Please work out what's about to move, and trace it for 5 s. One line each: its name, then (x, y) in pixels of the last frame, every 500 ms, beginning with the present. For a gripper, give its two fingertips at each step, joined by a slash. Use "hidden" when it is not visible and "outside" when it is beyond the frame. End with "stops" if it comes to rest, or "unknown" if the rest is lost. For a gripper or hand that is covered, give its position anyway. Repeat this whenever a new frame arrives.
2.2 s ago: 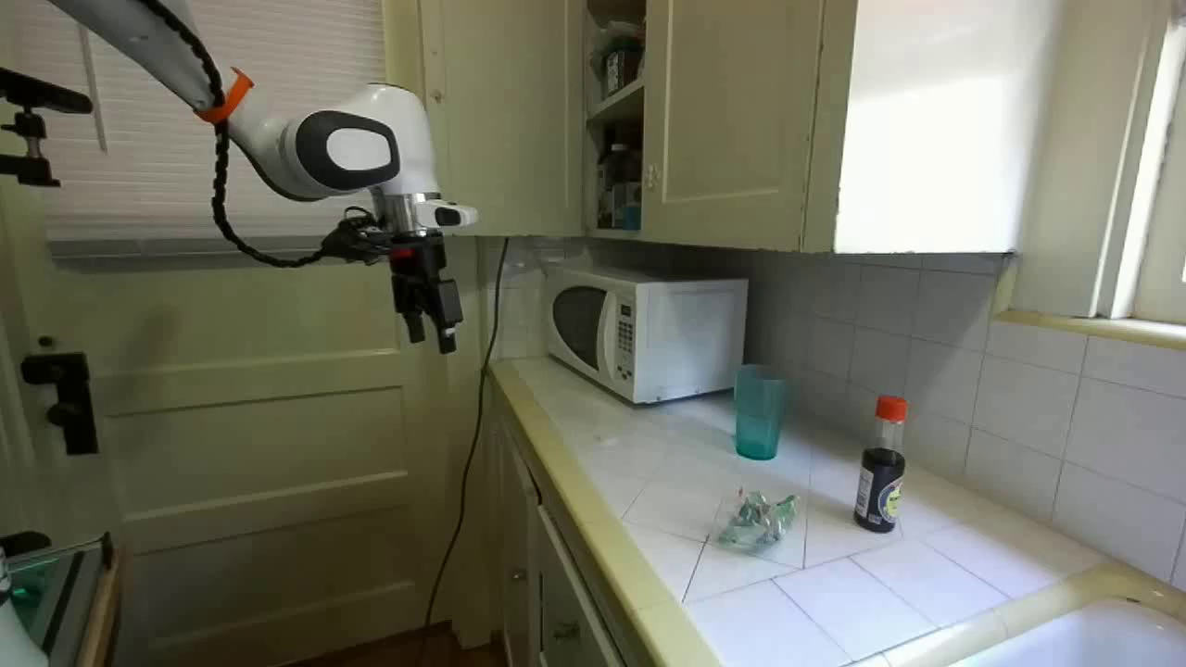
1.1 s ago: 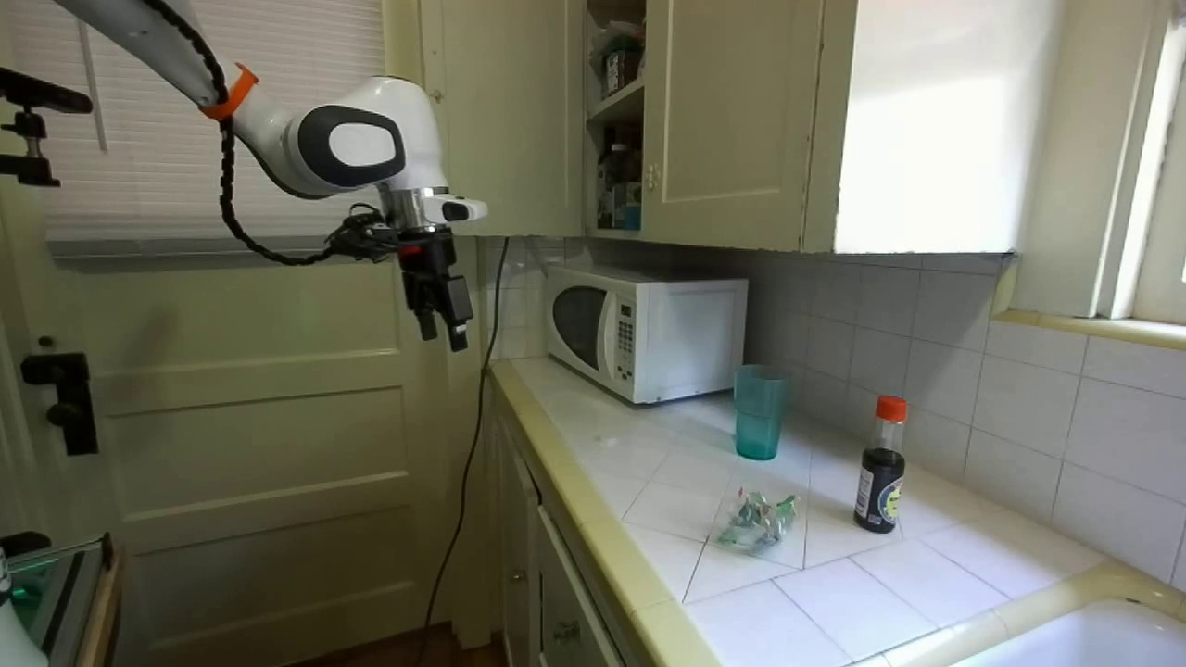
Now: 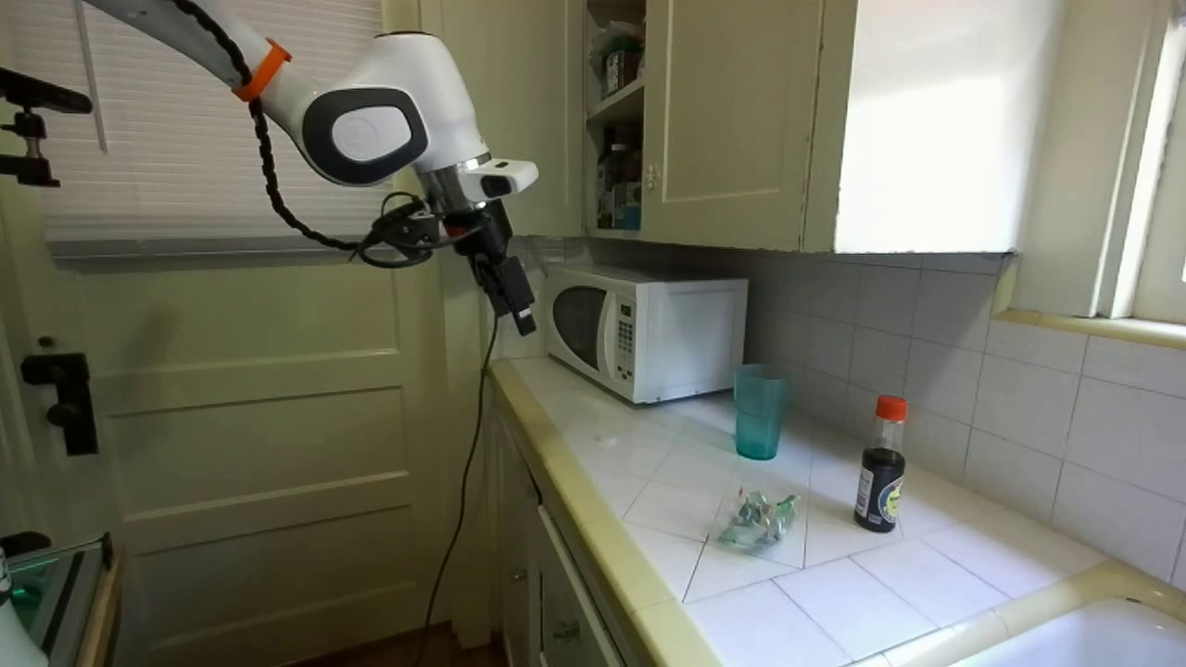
gripper: (530, 333)/(506, 317) (642, 360)/(617, 345) (673, 375)/(647, 361) (679, 373)/(653, 360) (705, 404)/(679, 387) (722, 428)/(694, 415) (735, 437)/(707, 426) (738, 434)/(709, 424) (751, 433)/(722, 422) (757, 442)/(726, 427) (767, 445)/(736, 430)

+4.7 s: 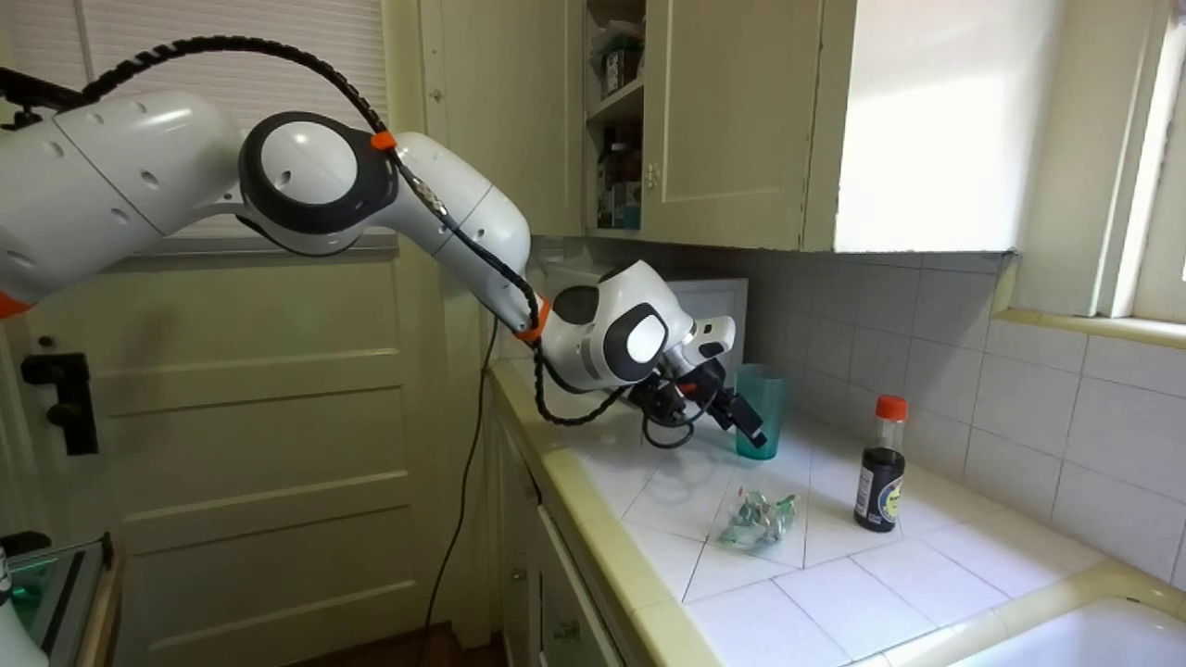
teal plastic cup: (760, 411) (761, 411) (764, 413) (769, 413) (779, 415) (768, 410) (727, 390) (694, 372) (650, 374) (626, 342) (610, 309)
gripper: (763, 443)/(731, 428) (767, 445)/(736, 429) (771, 442)/(739, 428) (778, 440)/(744, 426) (787, 445)/(759, 433) (777, 440)/(749, 429) (730, 416)/(704, 410) (705, 395)/(678, 390) (654, 409)/(630, 400) (624, 382)/(601, 376) (602, 315)/(578, 321)

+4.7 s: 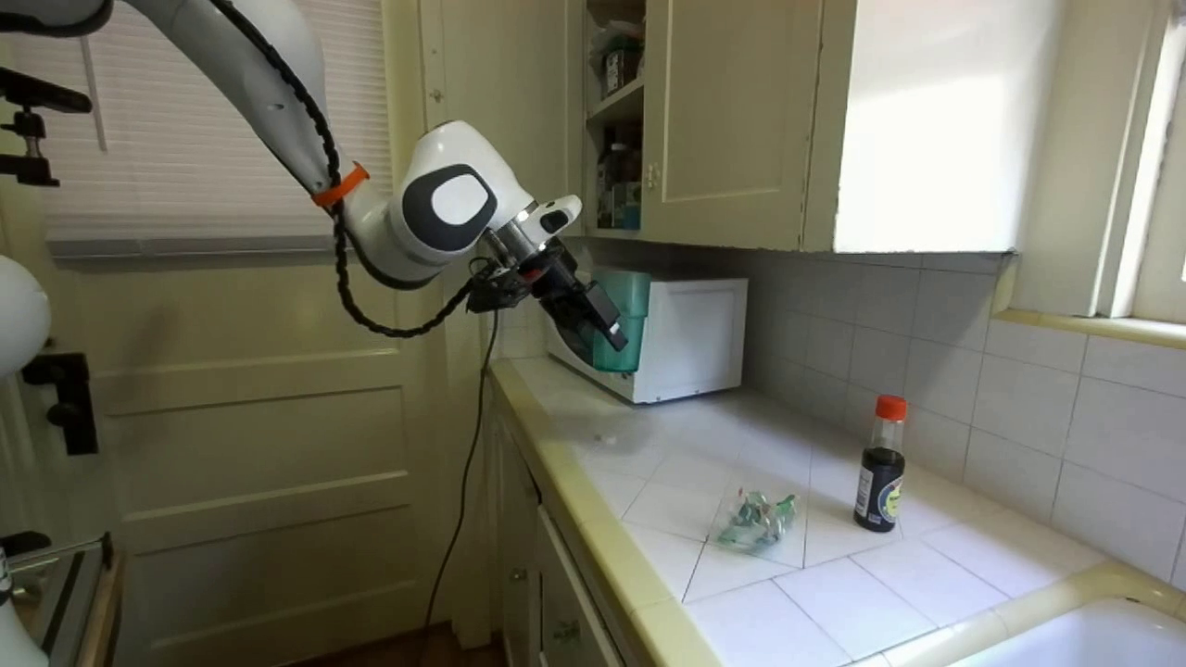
teal plastic cup: (619, 321) (602, 298) (585, 276) (568, 250) (557, 215) (567, 201) (576, 187) (590, 176) (615, 175) stops
gripper: (621, 349)/(597, 350) (586, 292)/(562, 302) (578, 279)/(554, 291) (582, 272)/(557, 285) (567, 226)/(541, 243) (566, 202)/(540, 215) (597, 185)/(570, 197) (609, 186)/(584, 198) (633, 179)/(610, 192) (630, 163)/(608, 176) (637, 159)/(616, 171)

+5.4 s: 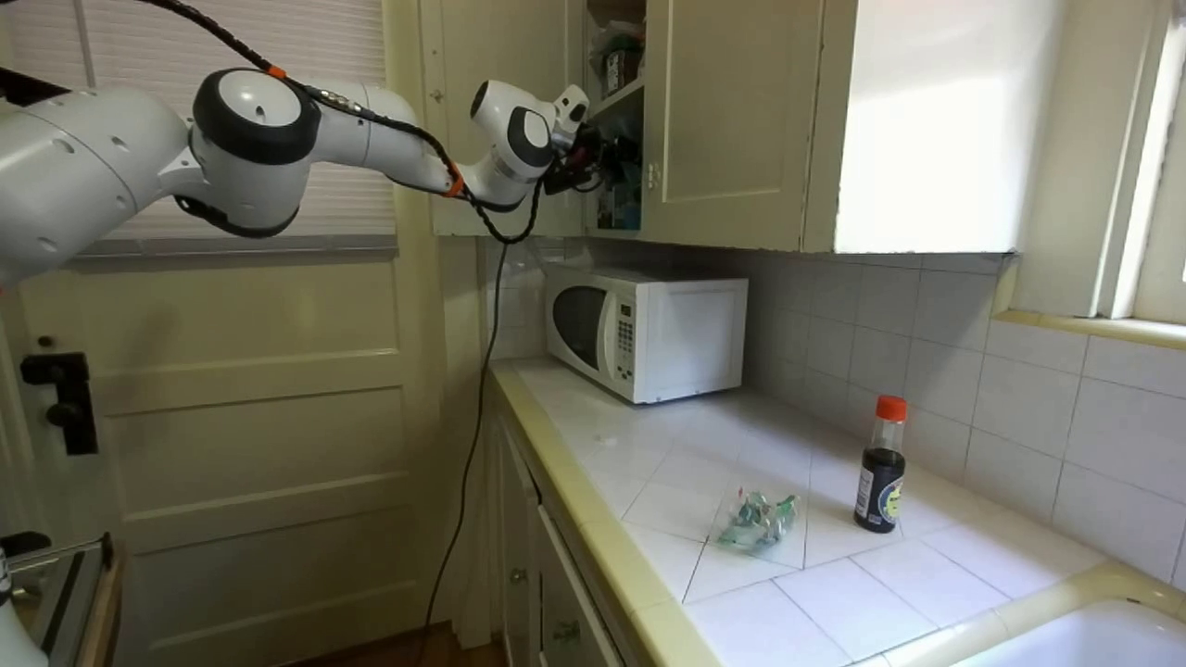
gripper: (646, 162)/(626, 170) (655, 172)/(636, 175) (655, 187)/(636, 187) (653, 206)/(634, 205) (651, 204)/(627, 206) (651, 194)/(626, 198) (643, 175)/(620, 181) (619, 171)/(599, 178) (626, 172)/(611, 178) (641, 171)/(626, 174) (647, 169)/(628, 175)

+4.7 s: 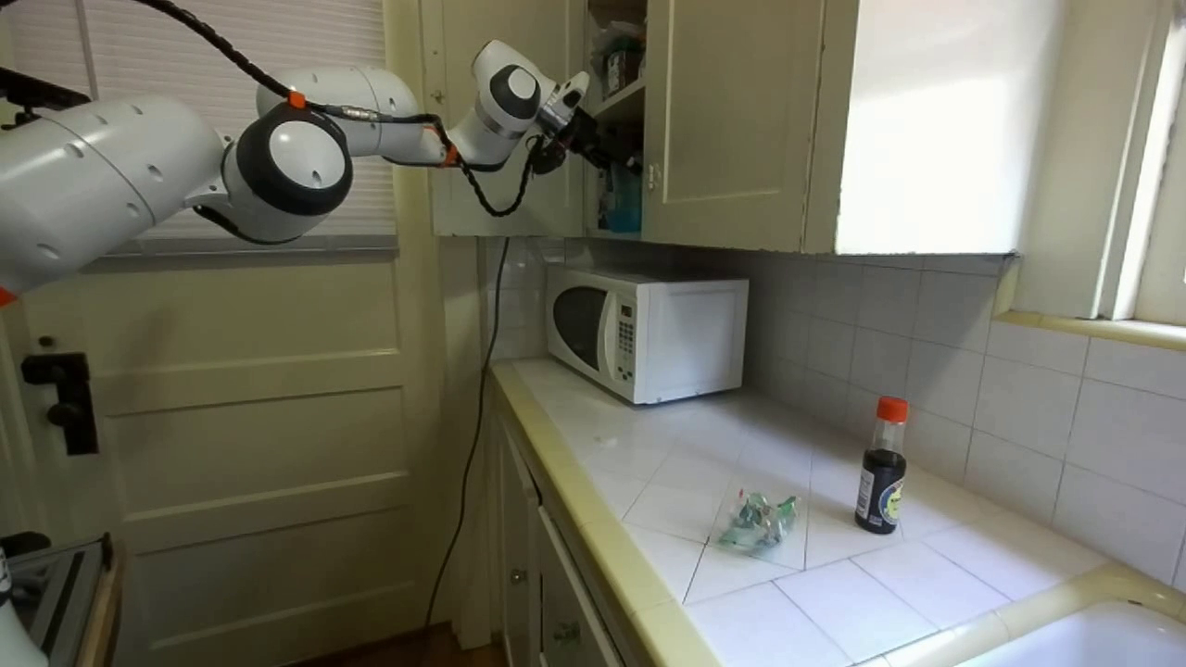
gripper: (642, 170)/(626, 175) (650, 168)/(628, 175) (648, 165)/(624, 177) (647, 167)/(619, 179) (650, 163)/(621, 176) (649, 160)/(618, 171) (653, 157)/(622, 171) (653, 155)/(625, 170) (643, 141)/(612, 151) stops

